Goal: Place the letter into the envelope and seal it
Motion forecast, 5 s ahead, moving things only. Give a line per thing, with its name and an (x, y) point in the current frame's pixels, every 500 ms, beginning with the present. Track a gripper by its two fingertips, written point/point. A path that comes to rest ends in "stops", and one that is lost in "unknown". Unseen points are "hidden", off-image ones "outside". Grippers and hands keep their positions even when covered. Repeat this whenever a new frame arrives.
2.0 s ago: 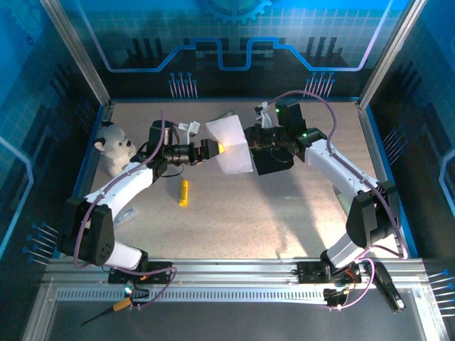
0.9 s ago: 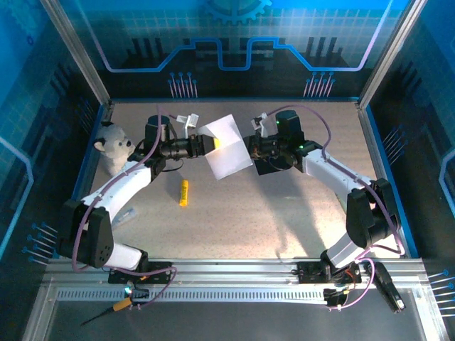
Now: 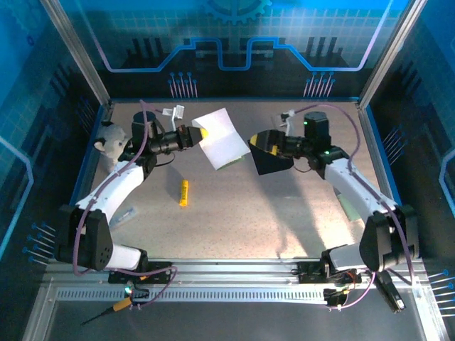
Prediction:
white and green folded letter card: (221, 139) (217, 128) (216, 127) (215, 127) (214, 128) (219, 122) (226, 118) (224, 139) (223, 147) stops
robot's left gripper: (207, 133)/(207, 133) (203, 123)/(203, 123) (201, 125)/(201, 125) (201, 124)/(201, 124) (201, 126)/(201, 126) (195, 130)/(200, 125) (159, 136)/(178, 126) (184, 143)/(200, 138) (197, 145)/(210, 143) (209, 144)/(220, 143) (213, 140)/(218, 139)
robot's right gripper: (252, 141)/(260, 145) (250, 148)/(257, 152) (226, 154)/(232, 159) (219, 150)/(224, 155) (220, 141)/(221, 143) (222, 141)/(222, 141) (242, 127)/(242, 127) (239, 150)/(240, 150) (234, 154)/(235, 154) (223, 152)/(223, 152) (221, 154)/(221, 154)

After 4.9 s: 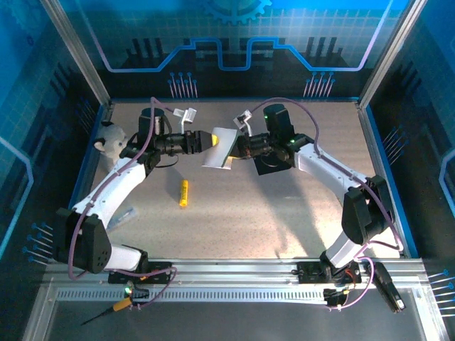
white and green folded letter card: (221, 148) (221, 148) (220, 148) (220, 148) (222, 148) (222, 149) (219, 147) (216, 143) (213, 138) stops
robot's left gripper: (213, 141)/(218, 140) (215, 136)/(218, 136) (216, 135)/(217, 135) (217, 135)/(217, 135) (216, 132)/(218, 132) (215, 133)/(216, 133) (216, 133)/(216, 133) (214, 130)/(214, 130) (210, 125)/(210, 125) stops
robot's right gripper: (221, 153)/(221, 153) (220, 154)/(220, 154) (220, 153)/(220, 154) (220, 153)/(220, 154) (222, 154)/(223, 154) (223, 152)/(223, 153) (219, 152)/(219, 152) (220, 158)/(221, 159) (233, 157)/(234, 161) (223, 155)/(230, 152) (215, 153)/(224, 151)

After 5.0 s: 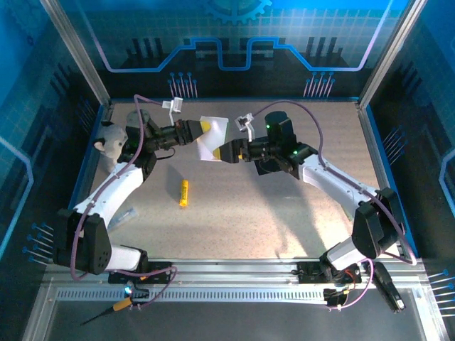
robot's left gripper: (210, 126)/(210, 126) (211, 125)/(211, 125) (211, 129)/(212, 127) (205, 134)/(207, 134) (200, 126)/(199, 127) (200, 126)/(197, 126) (199, 127)/(199, 127) (199, 126)/(199, 126) (200, 128)/(200, 128) (205, 136)/(206, 136) (197, 146)/(202, 150)
robot's right gripper: (215, 154)/(225, 152) (215, 155)/(218, 153) (217, 158)/(218, 157) (218, 155)/(218, 155) (218, 155)/(218, 155) (218, 155)/(217, 155) (215, 157)/(215, 158) (218, 156)/(217, 156) (218, 151)/(220, 147) (216, 148)/(216, 148) (218, 140)/(218, 140)

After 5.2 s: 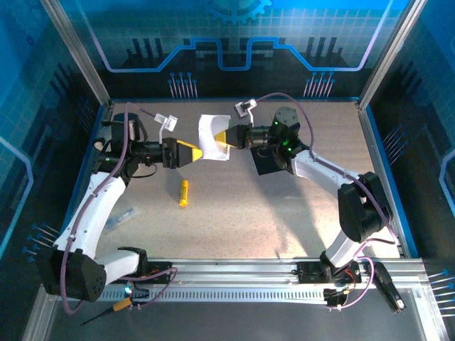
white and green folded letter card: (215, 137) (210, 141) (209, 137) (208, 134) (209, 136) (210, 135) (210, 139) (210, 139) (212, 144) (213, 148) (211, 149)
robot's left gripper: (197, 149)/(202, 153) (202, 150)/(204, 152) (203, 148)/(203, 148) (203, 143)/(203, 143) (203, 146)/(205, 148) (204, 150)/(204, 150) (204, 154)/(204, 154) (203, 155)/(205, 157) (202, 150)/(203, 152) (202, 143)/(202, 143) (202, 137)/(202, 137)
robot's right gripper: (216, 138)/(216, 138) (212, 142)/(212, 142) (211, 143)/(211, 144) (213, 150)/(213, 150) (213, 151)/(213, 151) (213, 151)/(213, 151) (215, 142)/(215, 142) (216, 142)/(216, 142) (217, 144)/(217, 144) (218, 150)/(218, 150) (215, 157)/(215, 157)

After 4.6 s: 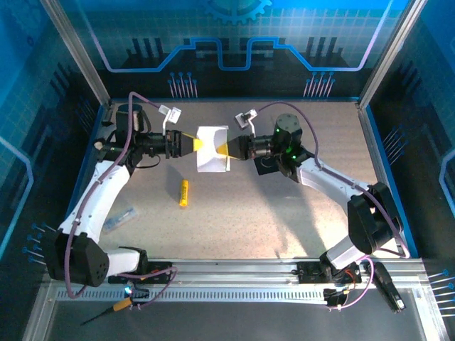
white and green folded letter card: (213, 149) (210, 149) (207, 148) (207, 148) (205, 143) (204, 139) (208, 134) (209, 134) (209, 134) stops
robot's left gripper: (202, 142)/(202, 144) (202, 137)/(202, 137) (199, 132)/(199, 132) (197, 131)/(200, 134) (196, 151)/(199, 155) (198, 155)/(198, 155) (198, 154)/(198, 157) (198, 155)/(199, 156) (198, 151)/(199, 154) (199, 143)/(199, 144) (201, 146)/(201, 146)
robot's right gripper: (218, 151)/(218, 151) (215, 157)/(215, 157) (215, 165)/(215, 166) (215, 166)/(215, 166) (214, 161)/(214, 161) (212, 157)/(212, 157) (215, 152)/(215, 152) (215, 152)/(215, 152) (215, 152)/(215, 152) (215, 152)/(215, 152) (218, 141)/(218, 142)

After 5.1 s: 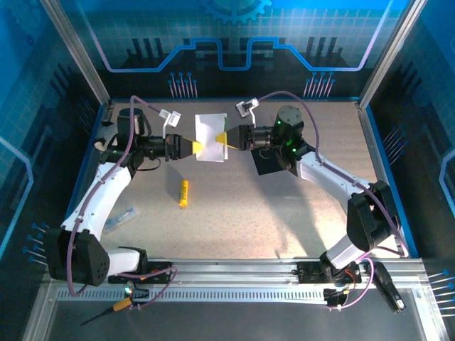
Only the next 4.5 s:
white and green folded letter card: (212, 137) (223, 131) (264, 117) (286, 128) (289, 134) (290, 137) (289, 143) (280, 158) (277, 160) (274, 163)
black envelope: (271, 153) (271, 153) (271, 153) (271, 153) (271, 153) (271, 153) (270, 153) (269, 158) (262, 164) (256, 171)
robot's left gripper: (202, 147)/(202, 147) (202, 142)/(204, 143) (224, 133)/(227, 133) (259, 139)/(259, 139) (263, 149)/(263, 149) (258, 153)/(258, 153) (256, 153)/(256, 153) (254, 154)/(254, 154) (247, 162)/(247, 162) (238, 172)/(239, 172)
robot's right gripper: (217, 139)/(217, 140) (226, 134)/(226, 135) (268, 118)/(268, 118) (289, 131)/(289, 131) (291, 133)/(292, 133) (291, 137)/(291, 137) (291, 144)/(291, 144) (284, 160)/(284, 160) (278, 164)/(279, 164) (277, 160)/(277, 160)

